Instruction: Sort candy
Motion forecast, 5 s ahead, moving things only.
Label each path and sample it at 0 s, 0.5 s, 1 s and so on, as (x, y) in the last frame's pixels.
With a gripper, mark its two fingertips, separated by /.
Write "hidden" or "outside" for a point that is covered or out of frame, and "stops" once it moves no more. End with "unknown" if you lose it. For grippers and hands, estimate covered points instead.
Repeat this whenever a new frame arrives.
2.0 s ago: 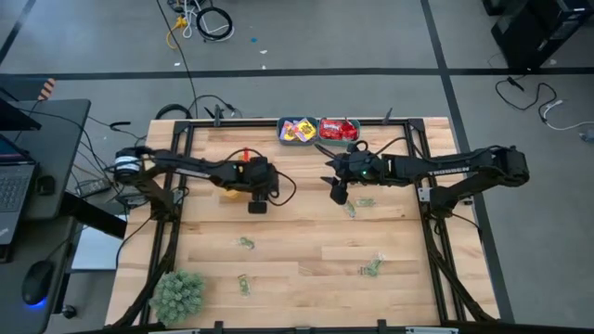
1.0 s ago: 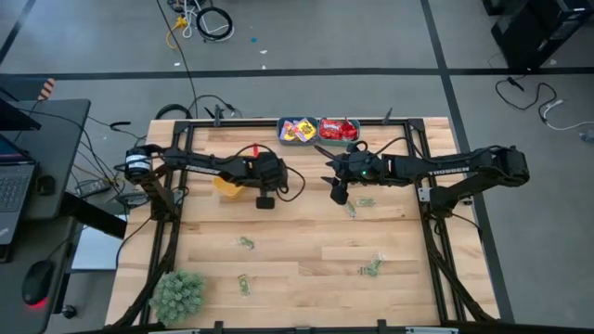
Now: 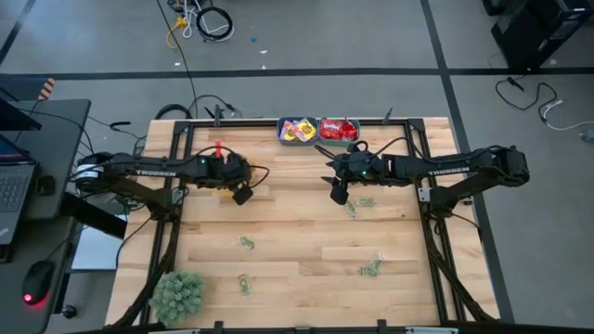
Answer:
yellow plastic container: (233, 179) (233, 179) (235, 177) (237, 175) (251, 182) (268, 190) stops
green wrapped candy: (350, 209) (350, 209) hidden hidden hidden hidden hidden hidden (280, 191) stops
robot's left gripper: (239, 176)/(239, 177) (240, 172)/(243, 177) (255, 179)/(256, 179) (240, 176)/(240, 176) (267, 187)/(267, 187) (285, 207)/(285, 207) (273, 200)/(273, 200) (261, 183)/(261, 183) stops
robot's right gripper: (322, 178)/(326, 166) (325, 184)/(330, 172) (344, 206)/(350, 194) (352, 212)/(356, 206) (349, 220)/(353, 213) (346, 216)/(354, 207) (343, 213)/(348, 207) (307, 196)/(307, 195) (280, 185)/(280, 185) (278, 187)/(280, 182) (301, 199)/(301, 195)

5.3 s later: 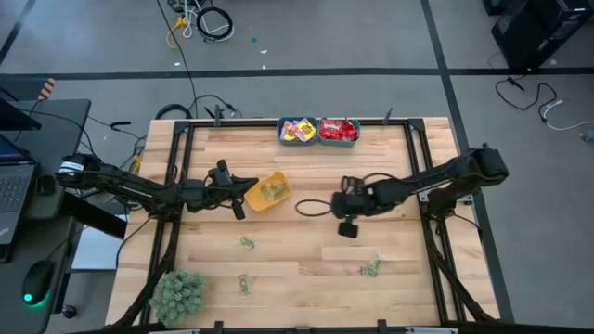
robot's right gripper: (337, 208)/(337, 208) (366, 209)/(369, 201) (367, 206)/(368, 202) (311, 195)/(311, 195) (274, 189)/(275, 188) (272, 199)/(273, 188) (273, 189)/(275, 174) (281, 197)/(283, 181) (325, 224)/(325, 222) (358, 252)/(358, 251) (380, 275)/(379, 267)

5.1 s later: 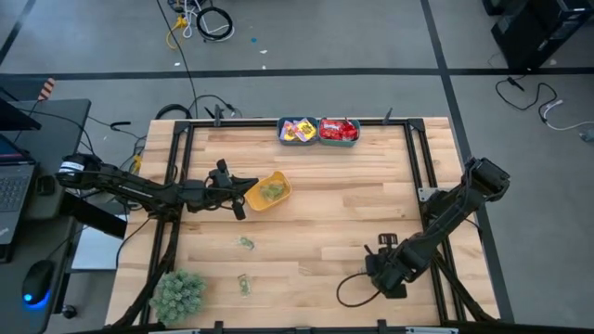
green wrapped candy: hidden hidden hidden hidden (280, 185) (265, 191) stops
robot's right gripper: (383, 274)/(382, 264) (383, 265)/(382, 256) (371, 250)/(371, 250) (307, 205)/(307, 205) (285, 181)/(285, 181) (270, 187)/(270, 186) (271, 194)/(274, 182) (298, 211)/(298, 210) (340, 252)/(340, 252) (370, 277)/(371, 268) (377, 276)/(379, 261)

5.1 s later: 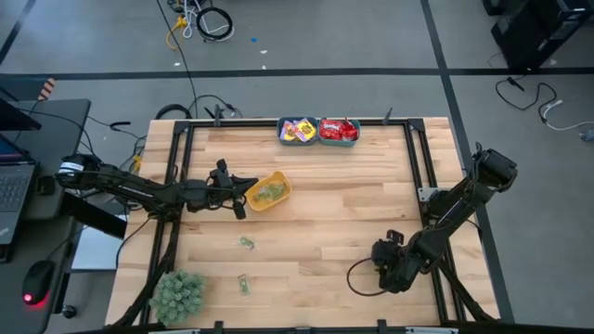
robot's left gripper: (258, 180)/(258, 180) (258, 180)/(258, 180) (258, 179)/(258, 179) (258, 179)/(258, 179) (258, 179)/(258, 179) (260, 182)/(260, 182) (266, 188)/(266, 188) (252, 217)/(252, 217) (233, 240)/(232, 244) (238, 236)/(237, 247) (240, 239)/(240, 240)
robot's right gripper: (376, 271)/(378, 258) (368, 262)/(368, 261) (327, 223)/(327, 223) (289, 186)/(289, 186) (281, 193)/(282, 186) (280, 204)/(281, 195) (281, 194)/(283, 186) (310, 203)/(310, 203) (318, 210)/(318, 210) stops

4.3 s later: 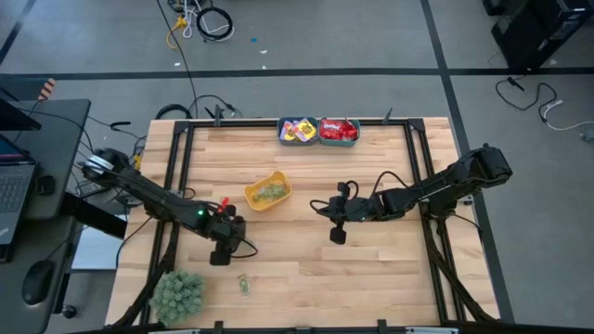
robot's left gripper: (235, 236)/(234, 245) (239, 237)/(238, 245) (244, 233)/(244, 233) (255, 189)/(255, 189) (258, 192)/(258, 193) (262, 199)/(262, 206) (241, 249)/(241, 250) (235, 263)/(234, 269) (239, 270)/(235, 279) (244, 271)/(244, 272) (248, 229)/(248, 229)

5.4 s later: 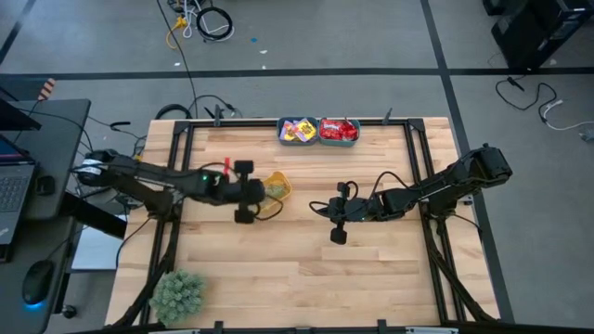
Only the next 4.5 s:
yellow plastic container: (267, 191) (268, 191) (269, 190) (268, 185) (266, 178) (262, 171) (259, 165) (255, 159) (253, 150) (252, 139)
green wrapped candy: (274, 190) (276, 190) hidden hidden hidden hidden hidden (261, 160) (260, 151) (259, 141)
green wrapped candy: (269, 194) hidden hidden hidden hidden hidden hidden (256, 161) (255, 152) (254, 142)
green wrapped candy: (263, 194) hidden hidden hidden hidden hidden hidden (250, 159) hidden hidden
green wrapped candy: (276, 192) (278, 192) hidden hidden hidden hidden hidden (263, 161) (262, 153) (261, 143)
green wrapped candy: hidden hidden hidden hidden hidden hidden hidden (257, 161) (257, 152) (256, 142)
robot's left gripper: (260, 190)/(260, 190) (269, 188)/(269, 189) (271, 181)/(271, 187) (275, 211)/(275, 211) (281, 194)/(281, 194) (286, 186)/(286, 186) (269, 172)/(269, 172) (256, 179)/(256, 179) (254, 160)/(254, 160) (250, 146)/(250, 146)

